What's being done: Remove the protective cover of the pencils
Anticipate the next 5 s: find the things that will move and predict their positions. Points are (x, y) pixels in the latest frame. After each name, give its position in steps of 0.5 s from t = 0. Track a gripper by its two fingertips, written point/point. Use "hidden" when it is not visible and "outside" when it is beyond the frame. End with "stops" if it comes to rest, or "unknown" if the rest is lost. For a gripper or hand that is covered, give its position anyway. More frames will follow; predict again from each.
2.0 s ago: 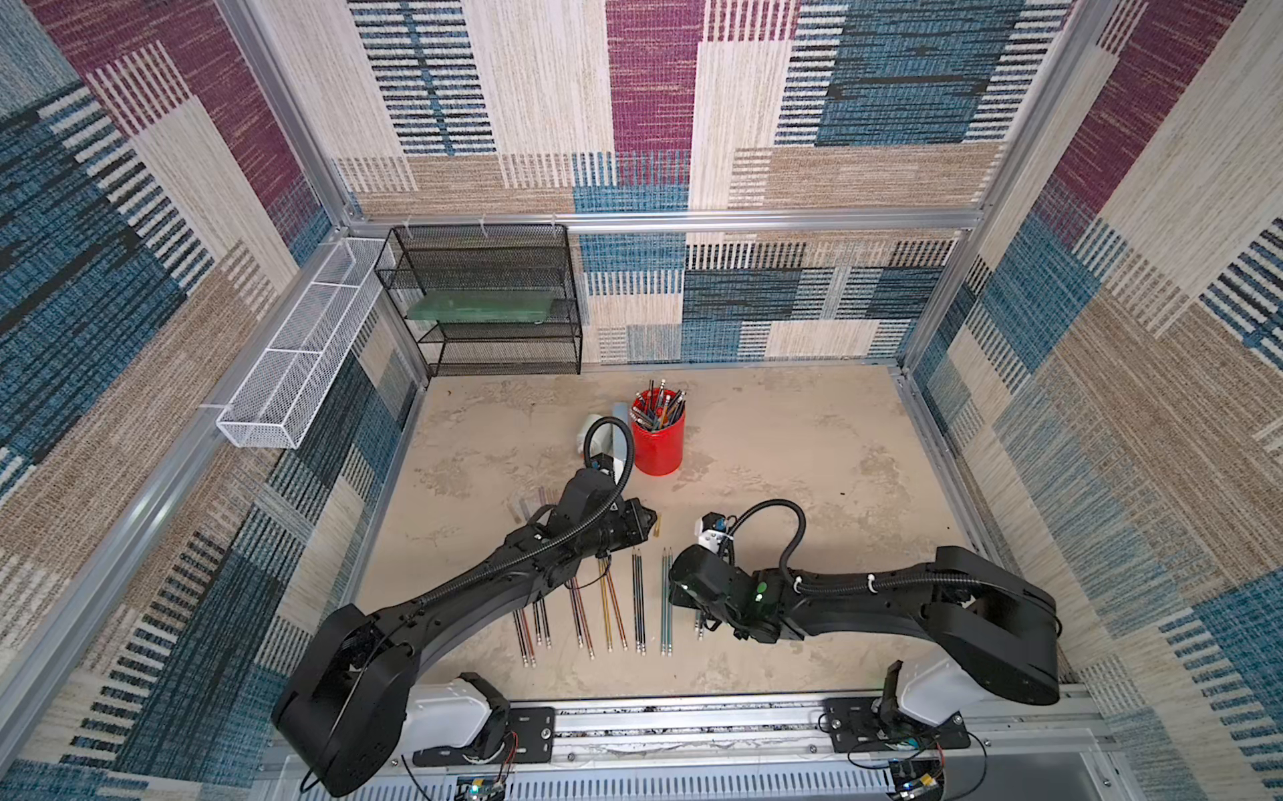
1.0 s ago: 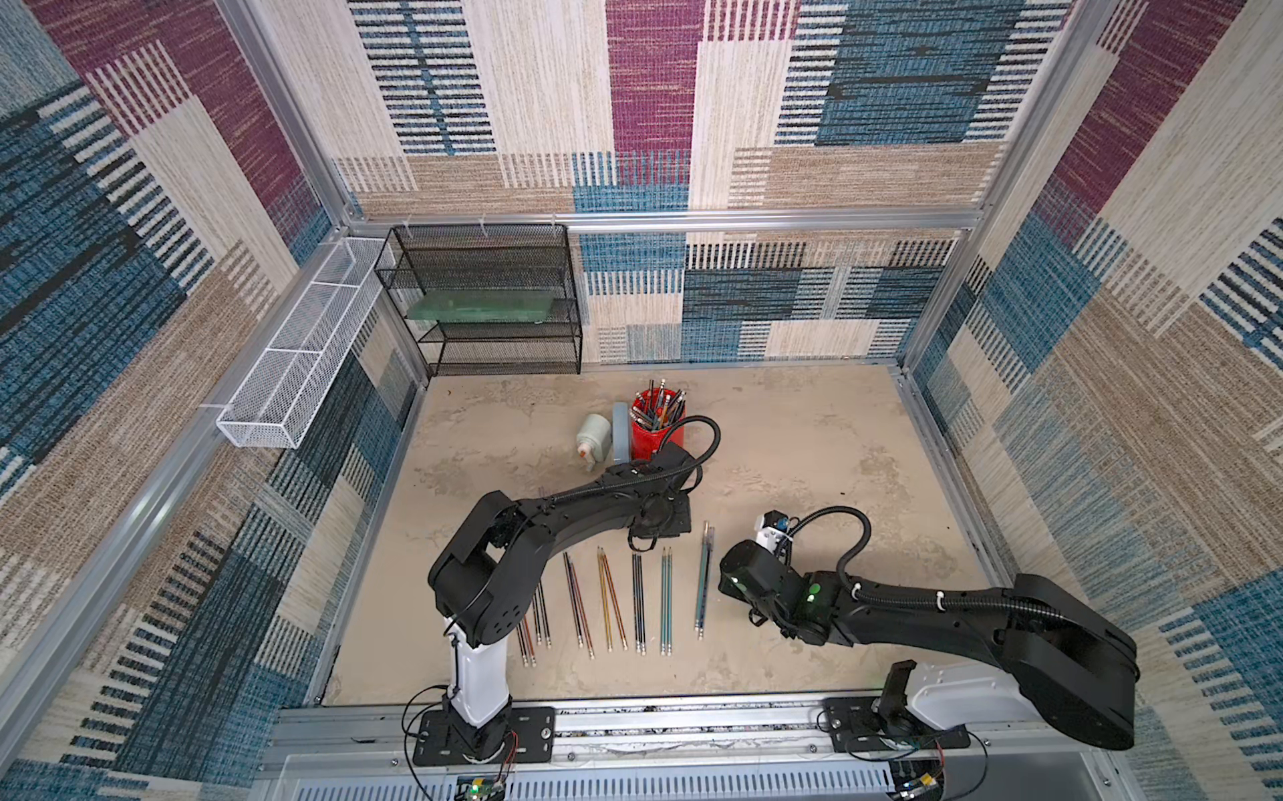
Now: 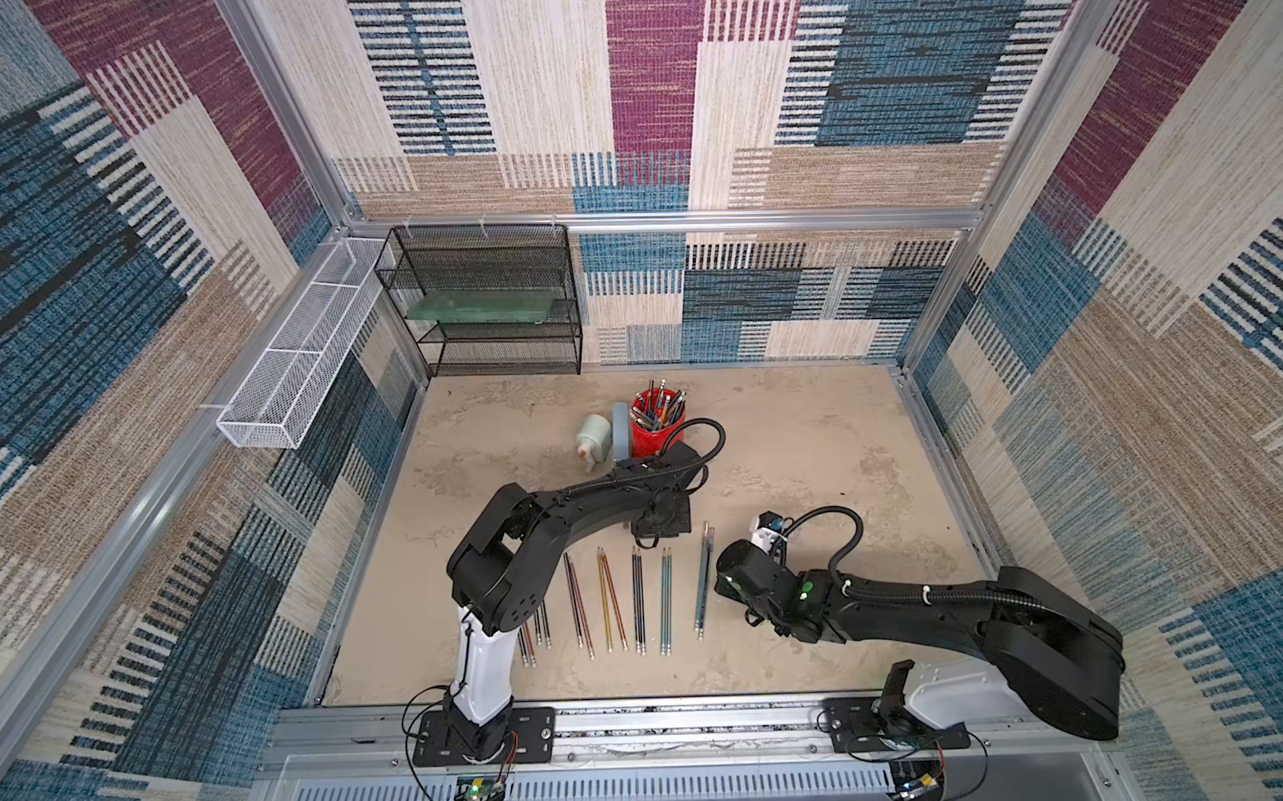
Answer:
robot's left gripper: (667, 529)/(672, 528) (666, 529)/(673, 529) (663, 529)/(672, 529) (664, 529)/(671, 529) (658, 527)/(666, 526) (619, 533)/(634, 529) (588, 536)/(608, 528) (584, 535)/(603, 527) (585, 534)/(604, 526) (584, 534)/(602, 525) (599, 533)/(617, 525)
robot's right gripper: (720, 564)/(733, 569) (719, 564)/(733, 569) (719, 564)/(733, 569) (719, 565)/(731, 569) (702, 561)/(715, 564) (695, 565)/(707, 567) (694, 569)/(705, 570) (691, 568)/(702, 570) (688, 566)/(697, 567) (687, 566)/(690, 566) (684, 568)/(687, 569)

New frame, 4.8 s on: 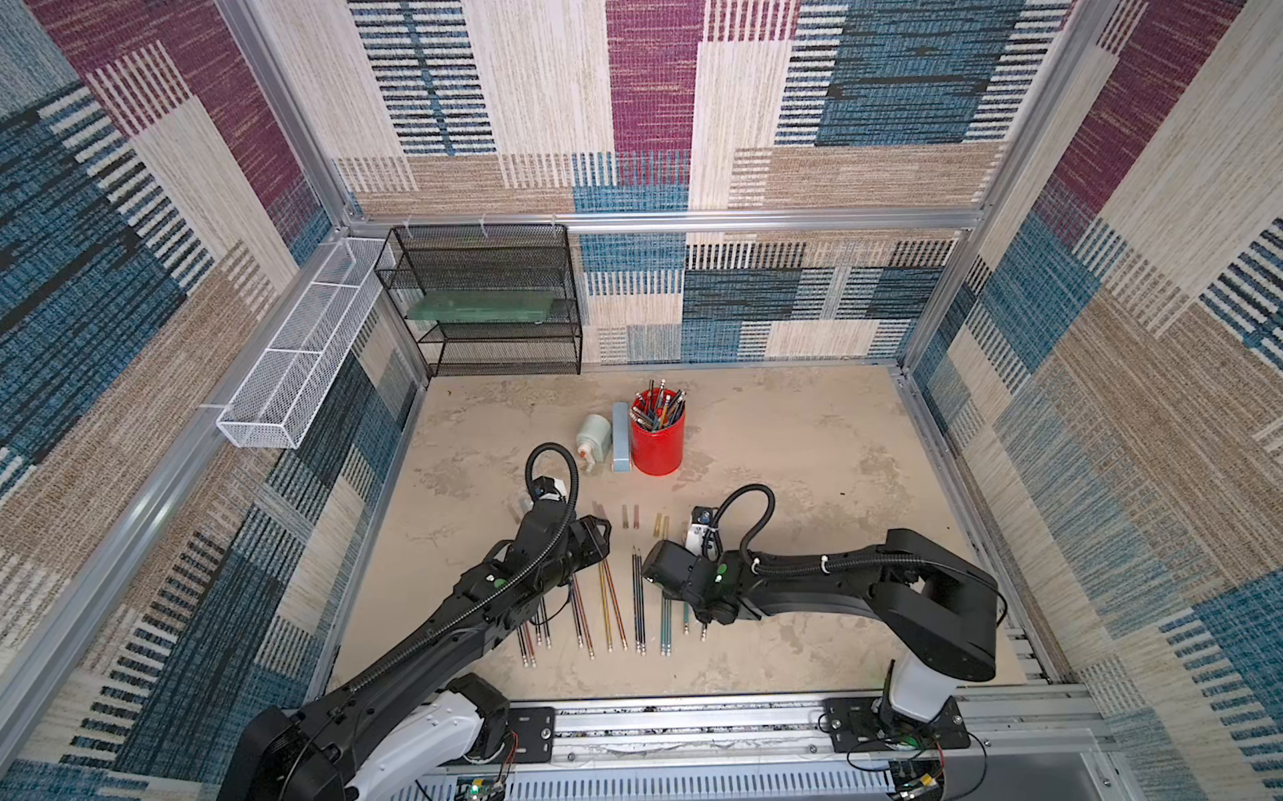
teal pencil: (690, 575) (694, 577) (684, 578) (678, 579) (676, 579) (674, 580) (672, 581) (668, 582) (663, 590) (658, 597) (670, 596)
translucent orange pencil cap: (690, 525) (686, 523) (674, 528) (670, 527) (668, 527) (666, 527) (666, 527) (662, 528) hidden hidden hidden
robot's left gripper: (591, 533)/(609, 525) (622, 532)/(639, 525) (652, 529)/(666, 523) (662, 526)/(673, 522) (667, 525)/(673, 522) (668, 524)/(672, 523) (668, 524)/(672, 523) (665, 525)/(668, 524) (657, 528)/(660, 527) (639, 519)/(642, 517) (630, 520)/(634, 518)
robot's right gripper: (684, 568)/(687, 568) (690, 566)/(693, 566) (679, 562)/(682, 562) (675, 562)/(677, 562) (673, 563)/(675, 562) (670, 564)/(672, 564) (666, 563)/(673, 562) (665, 565)/(667, 564) (659, 572)/(661, 572) (650, 580)/(652, 580) (679, 565)/(681, 565)

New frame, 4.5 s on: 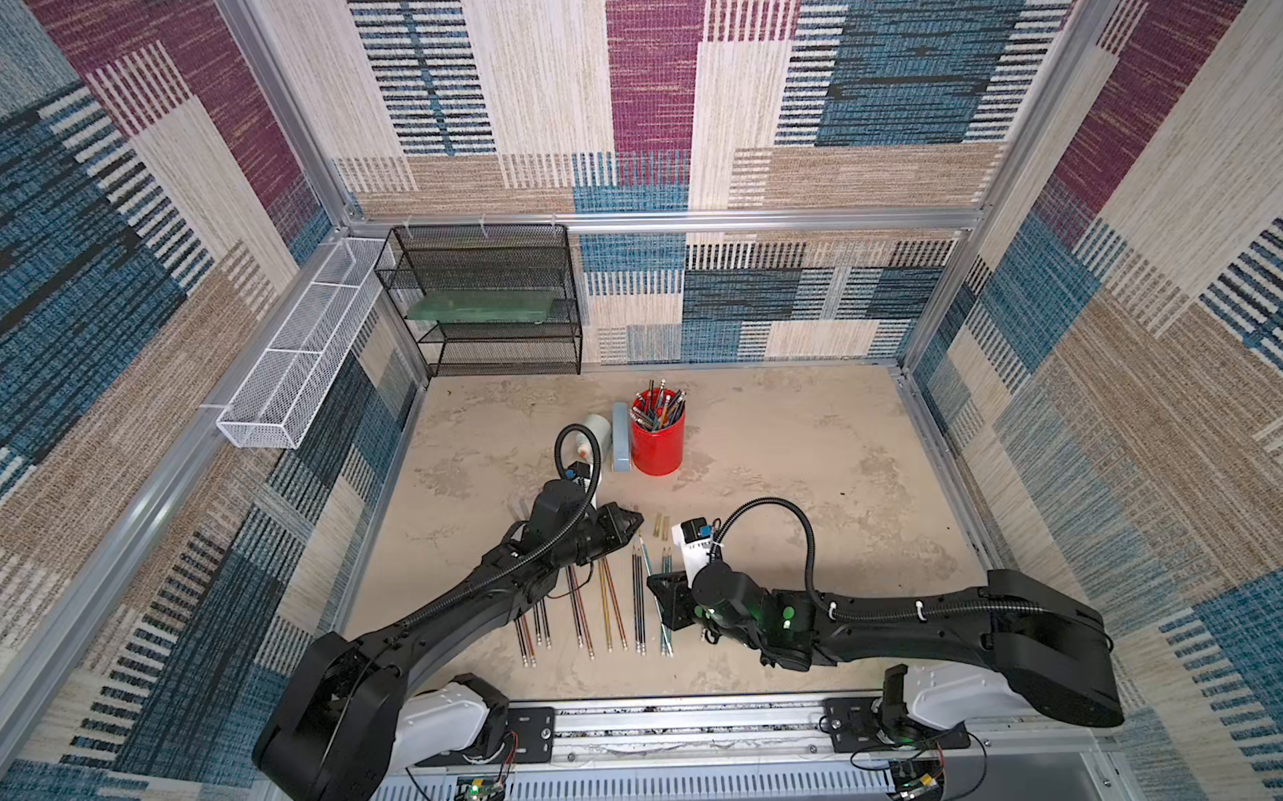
teal pencil: (658, 597) (671, 596) (684, 595) stops
robot's left gripper: (638, 520)/(641, 518) (630, 520)/(634, 518) (630, 522)/(633, 520) (630, 523)/(633, 521) (629, 524)/(633, 522) (638, 524)/(641, 522) (694, 522)/(698, 521) (699, 532)/(703, 531) stops
robot's right gripper: (650, 580)/(652, 579) (682, 565)/(684, 565) (689, 579)/(691, 579) (694, 580)/(696, 581) (692, 579)/(700, 580) (688, 561)/(703, 564) (717, 562)/(732, 566) stops

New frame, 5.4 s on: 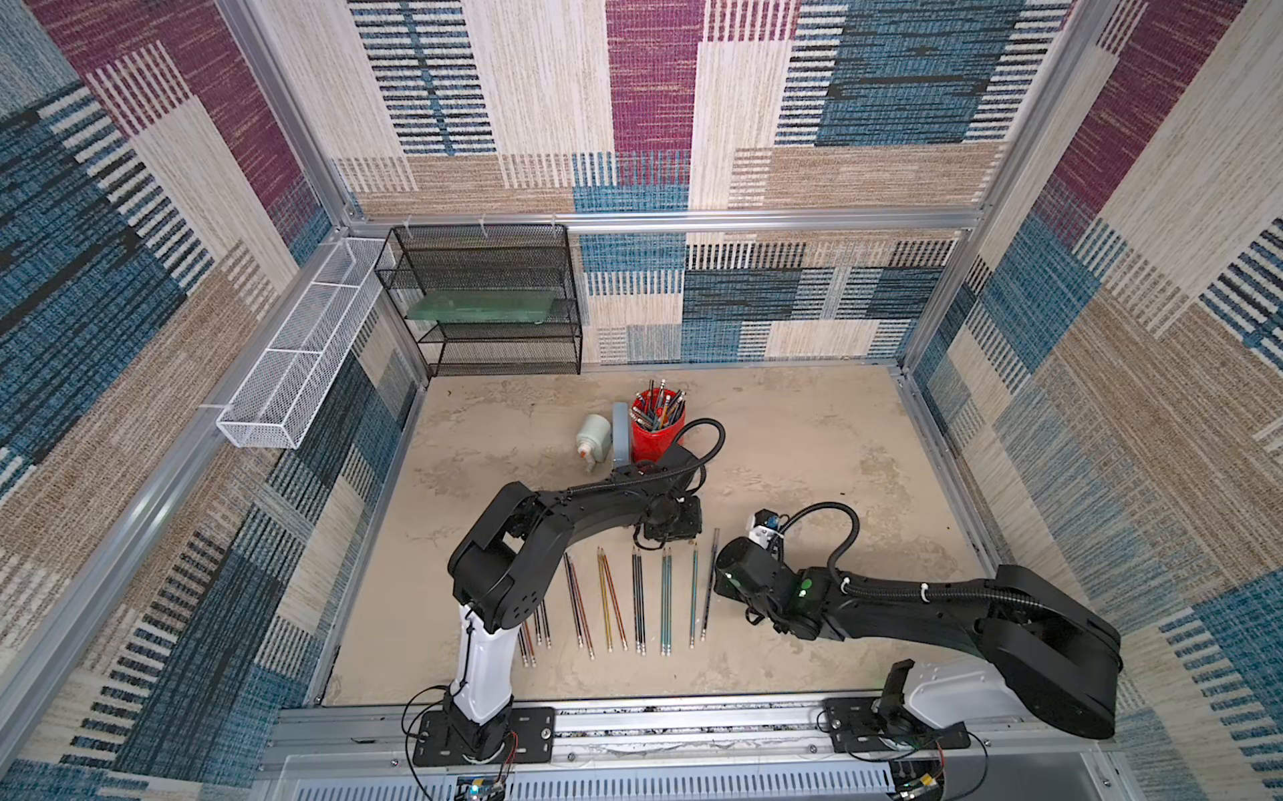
translucent grey pencil cap: (716, 537) hidden hidden hidden hidden (708, 533) hidden hidden hidden hidden (700, 517)
robot's left gripper: (687, 533)/(697, 532) (679, 533)/(696, 531) (673, 531)/(691, 528) (678, 530)/(696, 527) (698, 531)/(717, 527) (705, 529)/(715, 528) (716, 515)/(719, 514) (714, 511)/(718, 510) (705, 515)/(708, 514) (700, 515)/(709, 513) (673, 475)/(700, 469)
robot's right gripper: (718, 564)/(732, 569) (706, 570)/(719, 572) (705, 571)/(714, 572) (711, 573)/(713, 573) (709, 563)/(712, 563) (708, 561)/(710, 562) (710, 571)/(713, 572) (713, 579)/(716, 579) (708, 583)/(710, 583) (697, 567)/(724, 573) (780, 464)/(824, 484)

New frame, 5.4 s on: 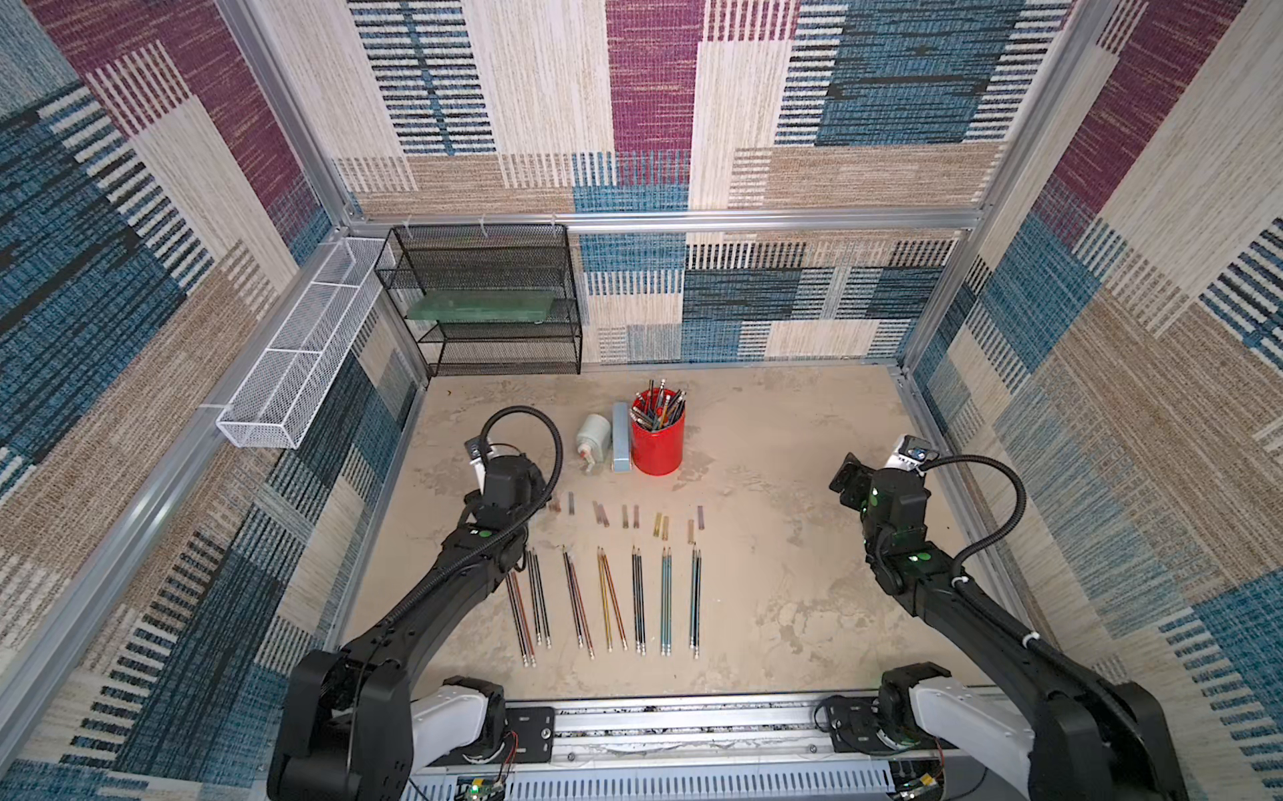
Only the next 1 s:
robot's left gripper: (491, 489)/(530, 471) (452, 504)/(502, 488) (469, 493)/(518, 483)

